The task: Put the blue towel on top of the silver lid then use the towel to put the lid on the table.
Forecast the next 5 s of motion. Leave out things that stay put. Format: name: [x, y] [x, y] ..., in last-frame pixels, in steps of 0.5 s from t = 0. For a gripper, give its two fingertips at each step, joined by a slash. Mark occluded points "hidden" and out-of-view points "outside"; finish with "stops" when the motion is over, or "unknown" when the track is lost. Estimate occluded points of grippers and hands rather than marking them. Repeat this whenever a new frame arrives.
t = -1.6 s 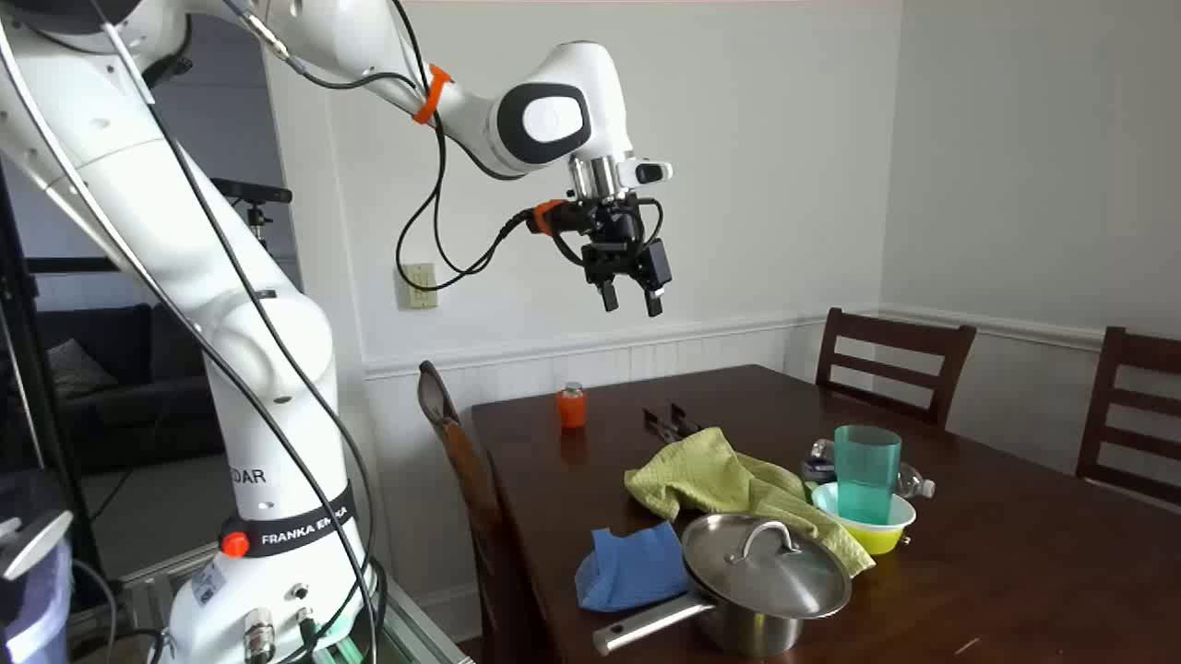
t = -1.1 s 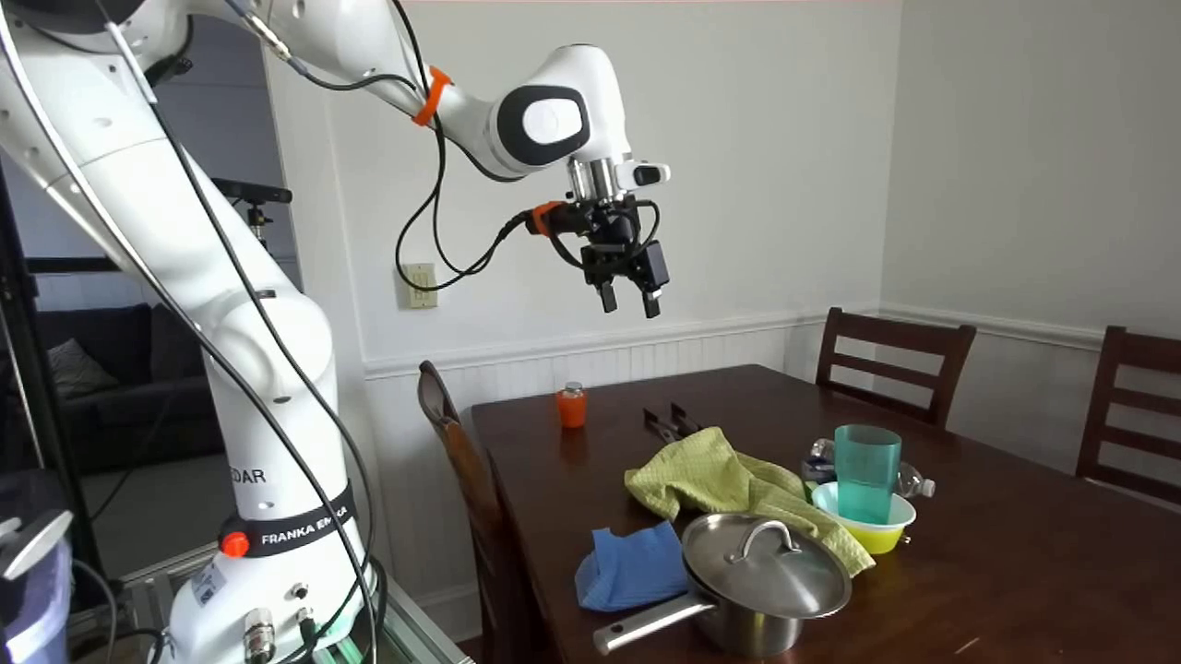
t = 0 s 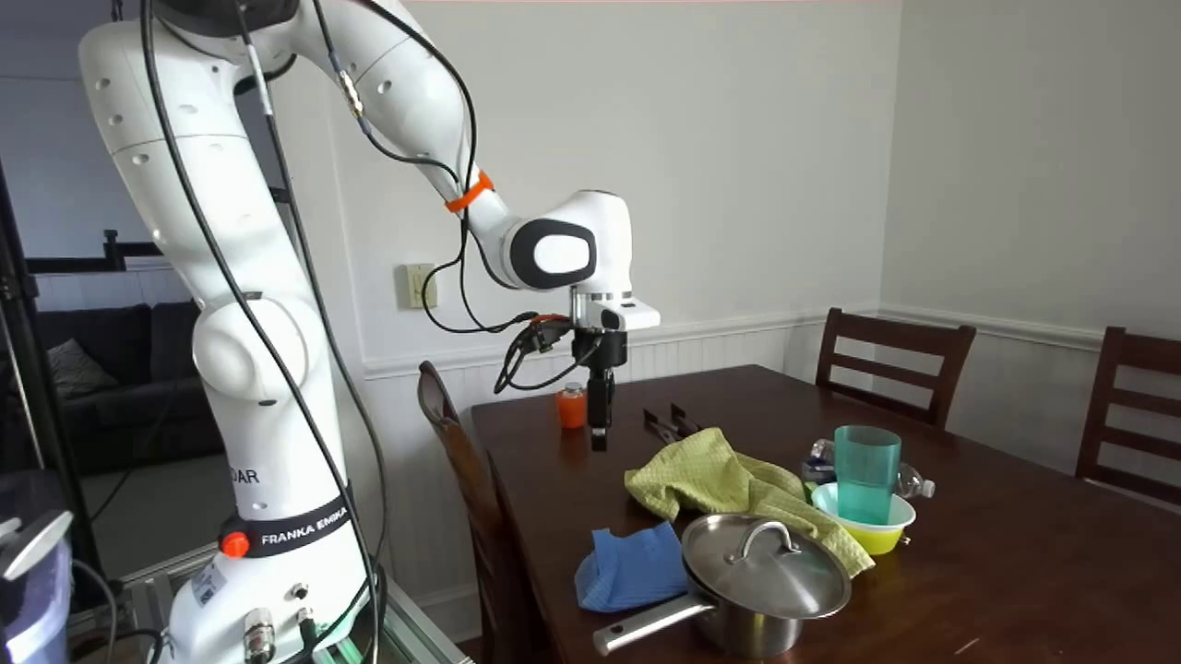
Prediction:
blue towel: [631, 566] [631, 566] [631, 566] [631, 566] [631, 566] [632, 567] [632, 568] [633, 567] [637, 551] [640, 534] [665, 495]
gripper: [602, 448]/[607, 427] [599, 459]/[606, 436] [590, 489]/[617, 467] [594, 535]/[626, 511] [594, 555]/[627, 530] [606, 561]/[637, 532] [604, 569]/[634, 539] [610, 576]/[632, 554] [616, 562]/[622, 556] [618, 535]/[622, 531] [643, 494]/[646, 490]

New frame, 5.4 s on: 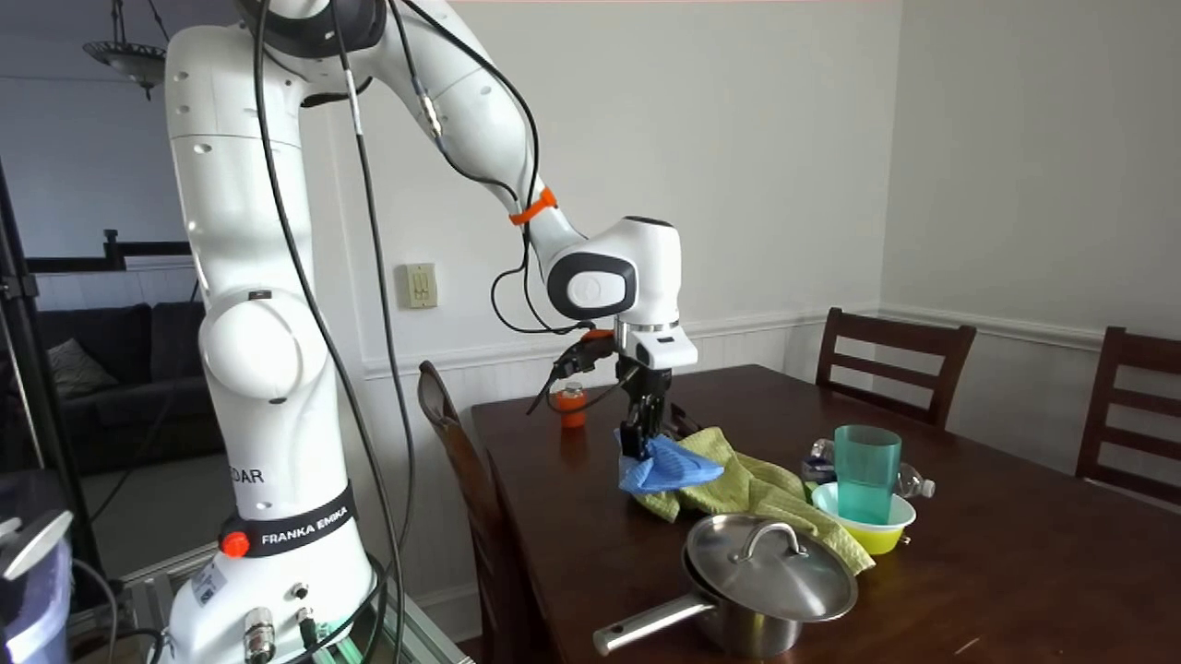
blue towel: [666, 465] [697, 460] [703, 462] [708, 464] [733, 474] [759, 491] [765, 504] [766, 516] stops
gripper: [642, 466]/[645, 462] [678, 461]/[678, 457] [682, 463]/[682, 459] [691, 467]/[690, 463] [719, 479]/[717, 474] [743, 497]/[739, 492] [765, 513]/[757, 504] [776, 518]/[749, 489] [777, 533]/[742, 494] [773, 546]/[740, 509] [761, 551]/[744, 531]

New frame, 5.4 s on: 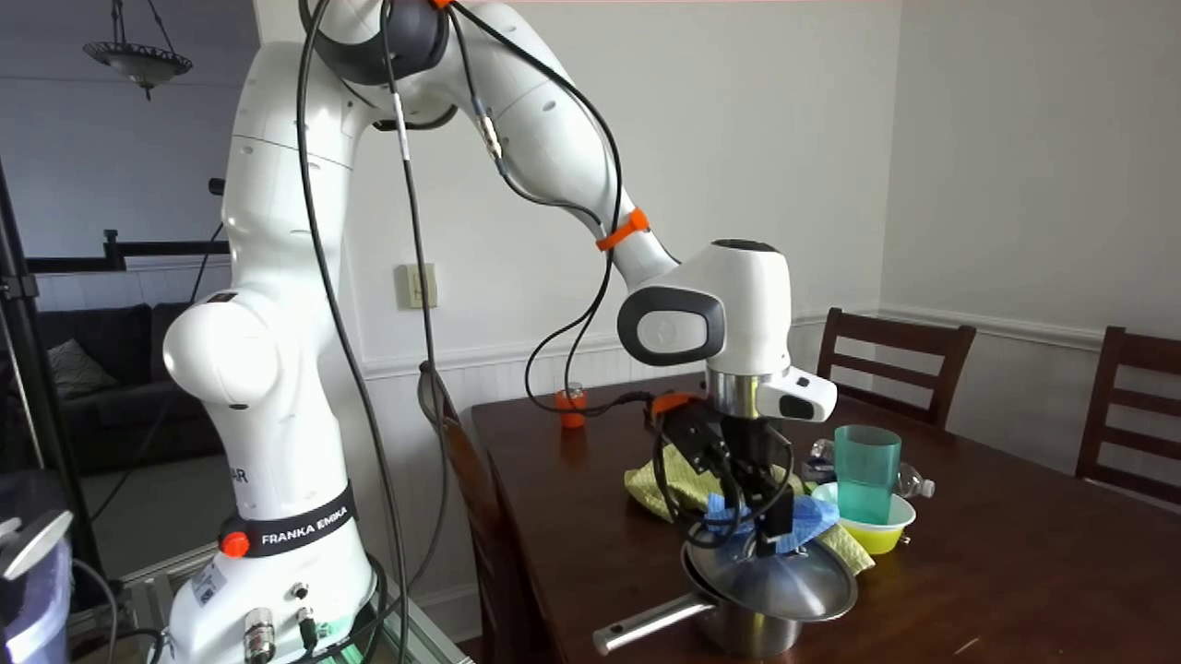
blue towel: [771, 522] [773, 521] [774, 521] [775, 520] [775, 520] [775, 520] [775, 526] [777, 524] [780, 513] [760, 469] [711, 437]
silver pot lid: [771, 564] [771, 564] [771, 564] [771, 564] [771, 564] [771, 564] [771, 564] [771, 561] [772, 550] [752, 505] [702, 468]
gripper: [765, 554]/[735, 518] [770, 551]/[732, 506] [770, 554]/[727, 510] [772, 517]/[721, 480] [783, 488]/[731, 457] [791, 522]/[739, 491] [793, 549]/[742, 517] [781, 552]/[755, 534] [775, 543]/[769, 539] [768, 491]/[762, 488] [698, 442]/[693, 440]

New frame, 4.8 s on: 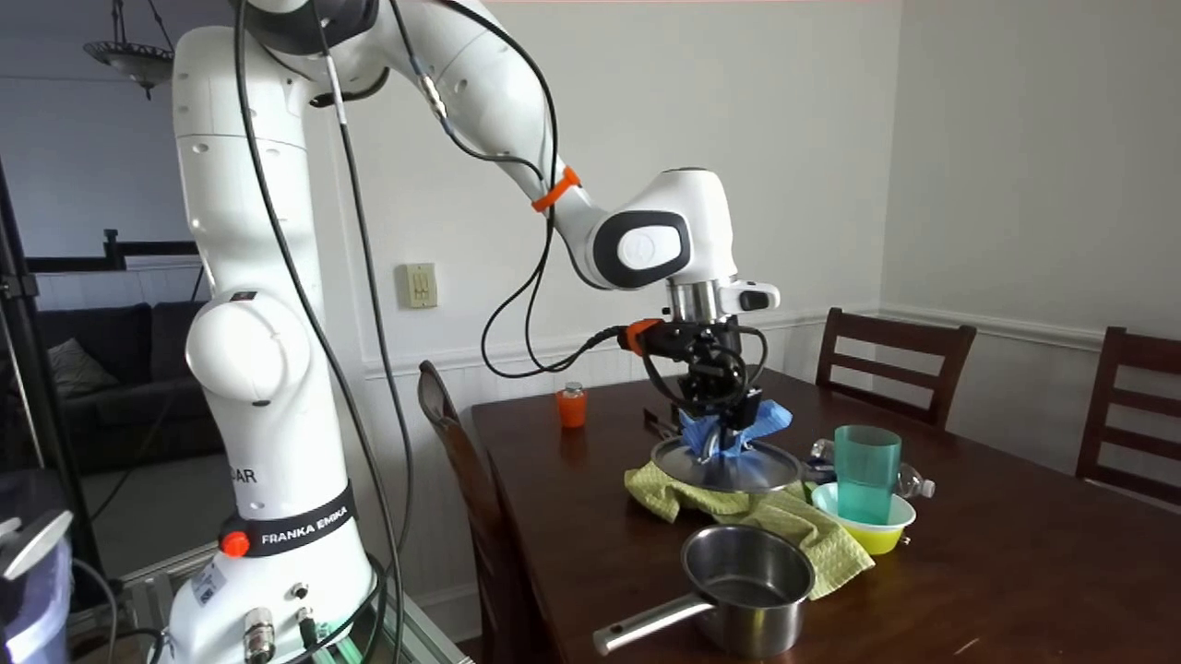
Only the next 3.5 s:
blue towel: [734, 428] [676, 450] [641, 477] [636, 514] [630, 539] stops
silver pot lid: [725, 461] [666, 480] [632, 506] [626, 543] [617, 566] stops
gripper: [730, 450]/[725, 448] [656, 457]/[653, 455] [633, 493]/[631, 490] [628, 532]/[626, 528] [620, 555]/[619, 550] [626, 562]/[621, 539] [641, 547]/[632, 515] [657, 501]/[643, 472]

